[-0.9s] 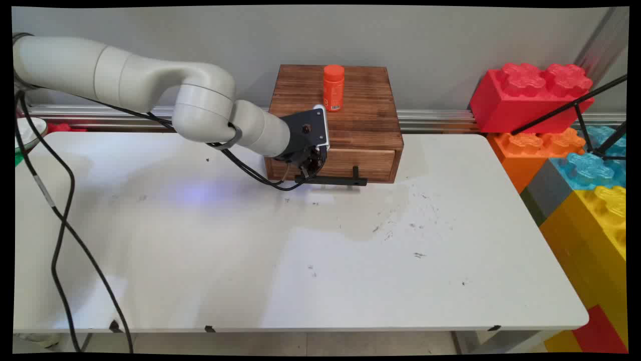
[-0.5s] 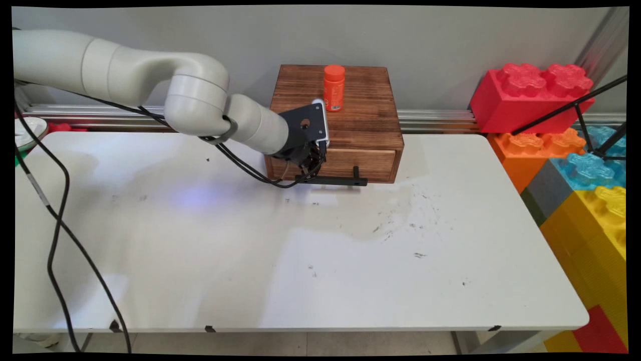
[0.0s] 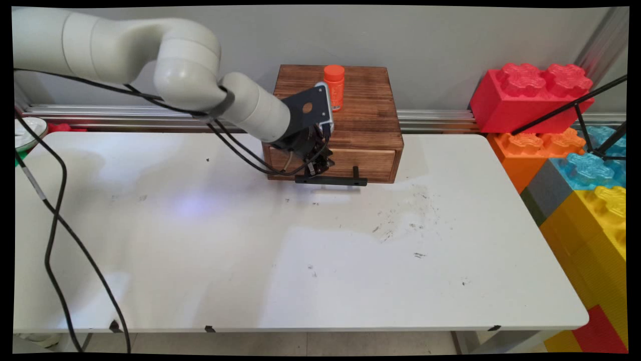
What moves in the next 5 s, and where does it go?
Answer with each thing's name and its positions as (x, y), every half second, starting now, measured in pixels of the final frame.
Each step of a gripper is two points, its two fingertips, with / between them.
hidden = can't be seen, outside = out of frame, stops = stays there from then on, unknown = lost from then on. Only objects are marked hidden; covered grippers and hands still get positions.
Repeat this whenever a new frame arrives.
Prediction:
wooden drawer with black handle: (334, 165) (334, 165) (334, 165) (334, 165) (334, 165) (334, 166) (334, 167) (334, 172) (334, 179) (334, 185) (334, 194)
robot gripper: (319, 172)/(320, 148) (319, 180)/(320, 152) (319, 189)/(320, 155) (323, 194)/(322, 162) (329, 200)/(325, 168) (330, 207)/(326, 174) (331, 214)/(326, 181) (330, 229)/(326, 194) (328, 248)/(325, 209) (327, 266)/(324, 225) (324, 290)/(322, 244)

